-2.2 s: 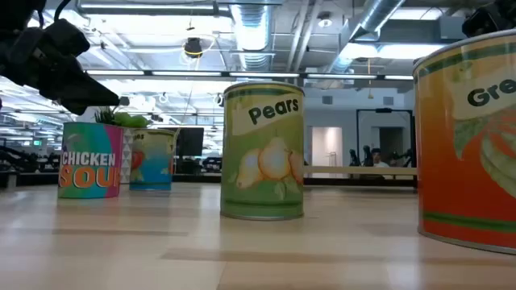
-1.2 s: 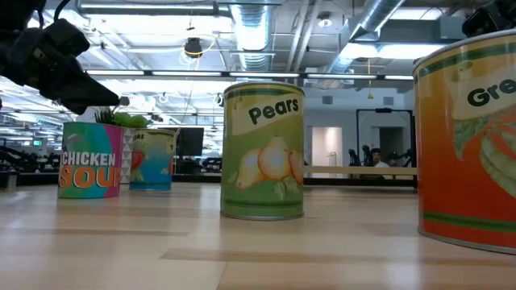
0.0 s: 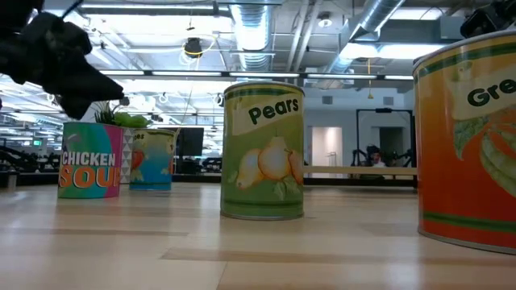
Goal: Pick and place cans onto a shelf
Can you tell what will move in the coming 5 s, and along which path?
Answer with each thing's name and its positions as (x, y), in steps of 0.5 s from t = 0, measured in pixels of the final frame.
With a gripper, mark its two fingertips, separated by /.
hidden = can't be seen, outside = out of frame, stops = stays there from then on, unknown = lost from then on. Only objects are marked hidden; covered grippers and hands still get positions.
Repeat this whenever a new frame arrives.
robot's left gripper: (122, 96)/(121, 92) (126, 100)/(127, 95) (125, 102)/(126, 98) (131, 28)/(131, 23) (135, 45)/(135, 40) (138, 74)/(139, 69) (138, 78)/(139, 75) (133, 93)/(134, 90) (131, 97)/(132, 95) (129, 101)/(131, 98) (128, 103)/(130, 101)
robot's right gripper: (415, 63)/(413, 66) (415, 64)/(413, 67) (406, 71)/(406, 75) outside outside outside/(345, 2) (354, 55)/(354, 58) (277, 38)/(277, 39) (259, 34)/(260, 42) (249, 43)/(252, 70) (253, 84)/(258, 107)

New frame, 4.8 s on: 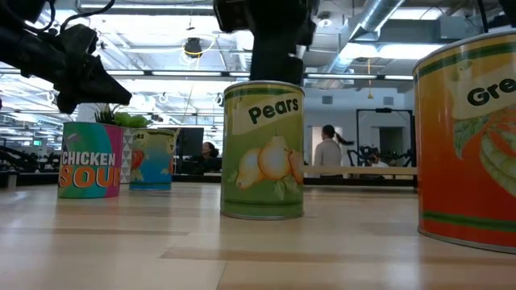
green pears can: (263, 151) (264, 150) (266, 141) (281, 73) (286, 91) (284, 112) (285, 142) (276, 142) (272, 142) stops
robot's left gripper: (129, 101)/(130, 99) (128, 103)/(129, 101) (128, 103)/(130, 101) (128, 103)/(129, 101) (128, 103)/(129, 101) (127, 103)/(129, 101) (127, 103)/(129, 101) (127, 103)/(129, 101) (127, 103)/(129, 101) (128, 104)/(129, 101) (140, 75)/(141, 70)
robot's right gripper: (253, 86)/(258, 109) (259, 106)/(261, 124) (267, 122)/(267, 124) (290, 54)/(290, 54) (295, 66)/(295, 66) (290, 90)/(290, 90) (287, 120)/(287, 120) (280, 118)/(281, 118) (277, 117)/(280, 118) (297, 87)/(299, 87) (335, 24)/(336, 25)

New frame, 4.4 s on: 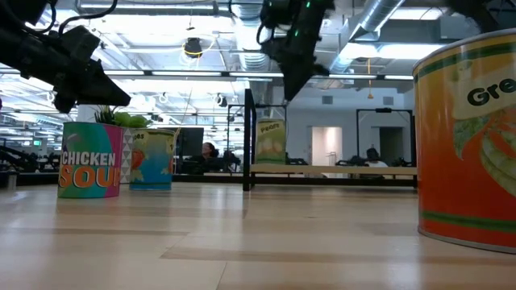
blue tomatoes can: (152, 160) (152, 160) (152, 160) (176, 160) (236, 160) (260, 160) (260, 160) (260, 160) (332, 161) (372, 162) (375, 162)
chicken soup can: (90, 160) (90, 160) (90, 160) (90, 160) (90, 160) (90, 160) (146, 162) (200, 163) (222, 163) (228, 163) (228, 163)
robot's left gripper: (127, 103)/(129, 101) (134, 92)/(134, 88) (116, 115)/(119, 114) (168, 144)/(170, 142) (120, 125)/(120, 125) (26, 123)/(26, 123) (98, 175)/(98, 175) (158, 176)/(158, 176) (269, 140)/(269, 140) (216, 130)/(216, 130) (174, 87)/(174, 87)
robot's right gripper: (287, 97)/(290, 98) (333, 33)/(334, 34) outside outside outside outside outside outside outside outside outside

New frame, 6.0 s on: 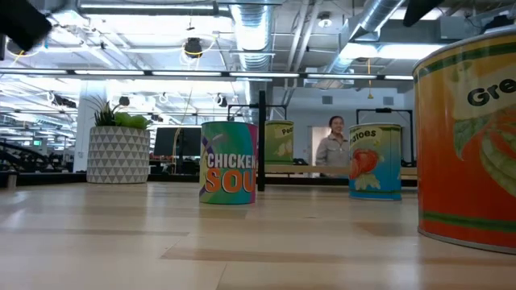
short yellow patterned can: hidden hidden (27, 172) (39, 172) (62, 172) (100, 172) (137, 173) (160, 173) stops
robot's left gripper: outside outside outside outside (48, 186)/(48, 186) (100, 129)/(100, 129) (126, 81)/(126, 81) (136, 85)/(136, 85) (139, 88)/(139, 88) stops
robot's right gripper: (405, 25)/(406, 25) (403, 28)/(404, 29) (403, 28)/(404, 28) (404, 28)/(405, 28) (405, 28)/(406, 29) (407, 28)/(408, 29) (400, 61)/(401, 61) (433, 76)/(433, 76) (460, 86)/(461, 86) (477, 106)/(478, 106) (457, 112)/(457, 112)

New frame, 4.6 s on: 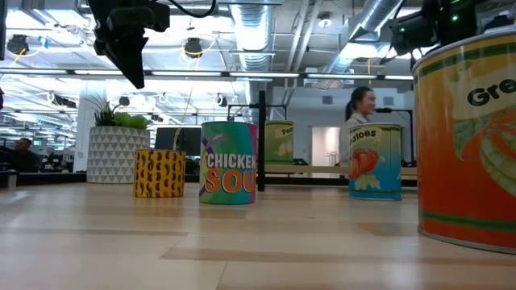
green pears can: (278, 143) (274, 143) (268, 143) stops
wooden shelf with black frame: (356, 160) (351, 160) (346, 160) stops
robot's right gripper: (469, 108)/(469, 108) (452, 113)/(453, 113) (440, 116)/(441, 116) (442, 93)/(442, 93) (466, 88)/(466, 88) (482, 98)/(482, 98) (475, 100)/(475, 100) (473, 100)/(473, 100) (474, 101)/(474, 101) (361, 65)/(362, 66) (357, 107)/(357, 109)

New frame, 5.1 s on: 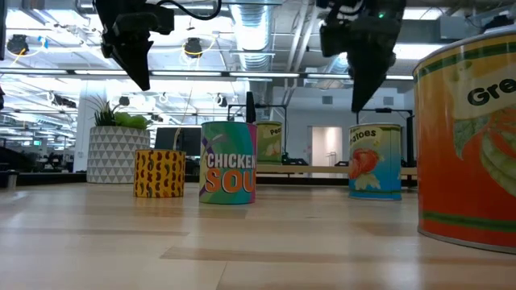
blue tomatoes can: (375, 162) (375, 162) (358, 161) (343, 96) (332, 100) (310, 110) (300, 129) (298, 130) (297, 130) (298, 133) (300, 138)
robot's left gripper: (147, 90)/(147, 90) (147, 90)/(147, 90) (148, 90)/(148, 90) (148, 90)/(148, 90) (142, 84)/(142, 84) (129, 62)/(129, 62) stops
robot's right gripper: (352, 111)/(353, 113) (362, 138)/(360, 141) (353, 137)/(353, 138) (343, 74)/(343, 74) (339, 74)/(339, 74) (316, 87)/(316, 87) (309, 105)/(309, 105) (305, 107)/(305, 107) (305, 106)/(305, 106) (307, 110)/(307, 110) (303, 112)/(307, 113)

